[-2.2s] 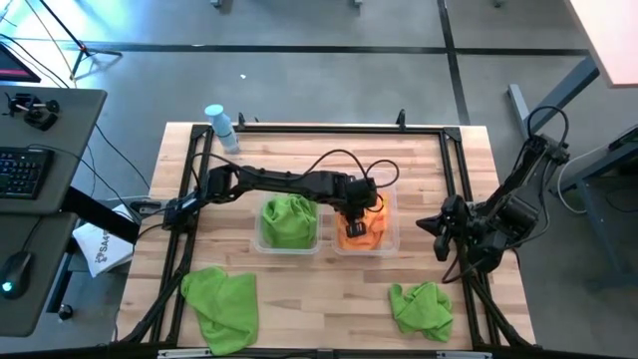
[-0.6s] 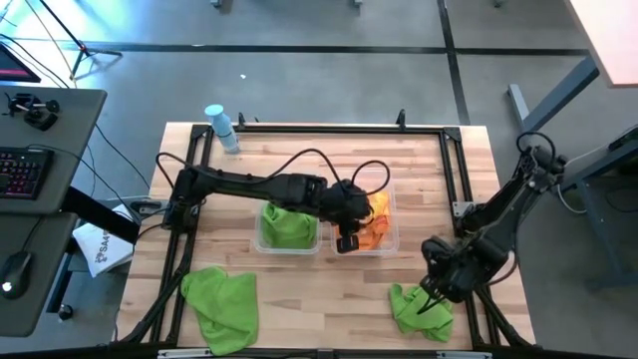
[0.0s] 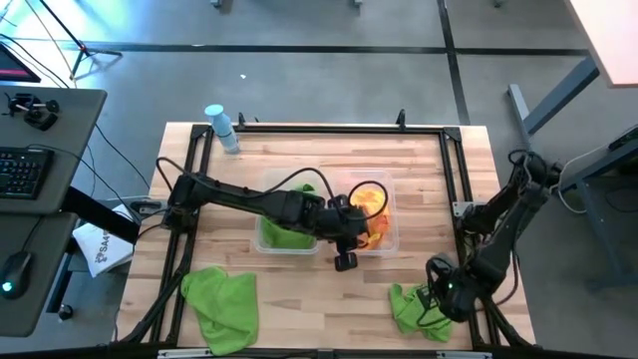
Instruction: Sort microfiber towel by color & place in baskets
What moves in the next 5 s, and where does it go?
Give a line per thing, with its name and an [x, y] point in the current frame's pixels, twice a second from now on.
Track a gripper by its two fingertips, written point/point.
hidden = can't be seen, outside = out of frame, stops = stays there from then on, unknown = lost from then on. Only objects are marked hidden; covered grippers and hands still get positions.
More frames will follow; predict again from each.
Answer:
green microfiber towel: [422, 310] [421, 310] [420, 310] [417, 306] [400, 278] [340, 224] [288, 206] [289, 214] stops
robot's left gripper: [361, 234]/[362, 240] [360, 238]/[361, 244] [342, 233]/[343, 240] [302, 214]/[302, 218] [264, 206]/[264, 209] [251, 208]/[251, 212] [246, 210]/[246, 214] [246, 212]/[245, 215] [245, 212]/[245, 216] [245, 213]/[244, 216] [250, 215]/[250, 218]
robot's right gripper: [436, 295]/[437, 295] [428, 311]/[437, 306] [420, 308]/[430, 301] [427, 305]/[428, 304] [416, 281]/[417, 281] [345, 219]/[345, 219] [295, 205]/[295, 205] [281, 220]/[282, 218] [283, 214]/[285, 204] [304, 206]/[307, 198] [345, 207]/[346, 206]

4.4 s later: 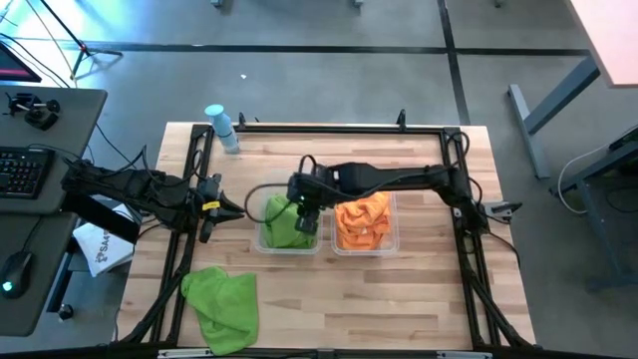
green microfiber towel: [224, 308] [224, 308] [224, 308] [224, 308] [224, 308] [224, 308] [225, 309] [230, 307] [235, 283] [232, 230] [254, 186]
robot's left gripper: [245, 213]/[244, 216] [248, 214]/[248, 217] [253, 223]/[253, 225] [235, 250]/[235, 250] [231, 271]/[232, 272] [218, 286]/[224, 290] [219, 297]/[224, 302] [229, 295]/[229, 295] [229, 277]/[229, 277] [219, 231]/[219, 231] [239, 176]/[239, 176]
robot's right gripper: [298, 207]/[301, 197] [334, 205]/[335, 204] [377, 214]/[377, 214] [394, 218]/[394, 218] [395, 219]/[395, 219] [396, 220]/[396, 220] [396, 221]/[396, 220] [396, 221]/[396, 220] [397, 220]/[397, 220] [397, 215]/[397, 215] [397, 214]/[397, 213]

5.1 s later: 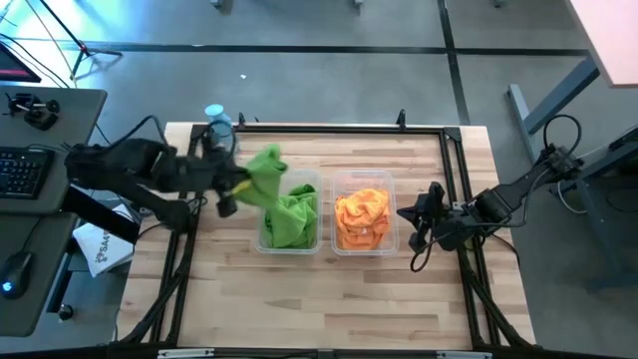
green microfiber towel: [259, 178] [273, 190] [287, 202] [291, 209] stops
robot's left gripper: [249, 173]/[249, 173] [278, 178]/[278, 178] [285, 206]/[285, 206] [289, 217]/[289, 218] [292, 216]/[292, 219] [290, 201]/[291, 209] [271, 188]/[272, 196] [258, 202]/[258, 202] [255, 205]/[255, 205] stops

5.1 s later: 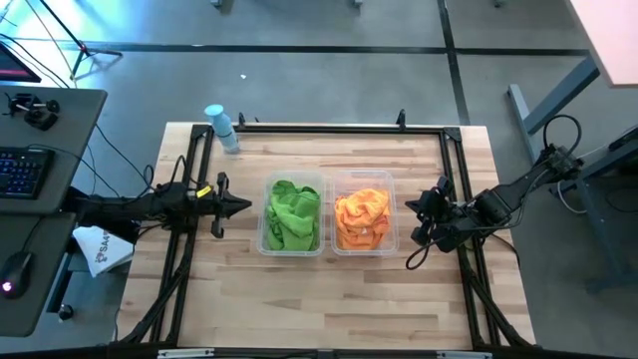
robot's right gripper: [405, 204]/[406, 203] [402, 205]/[402, 205] [394, 223]/[394, 223] [390, 212]/[390, 212] [401, 205]/[401, 205] stops

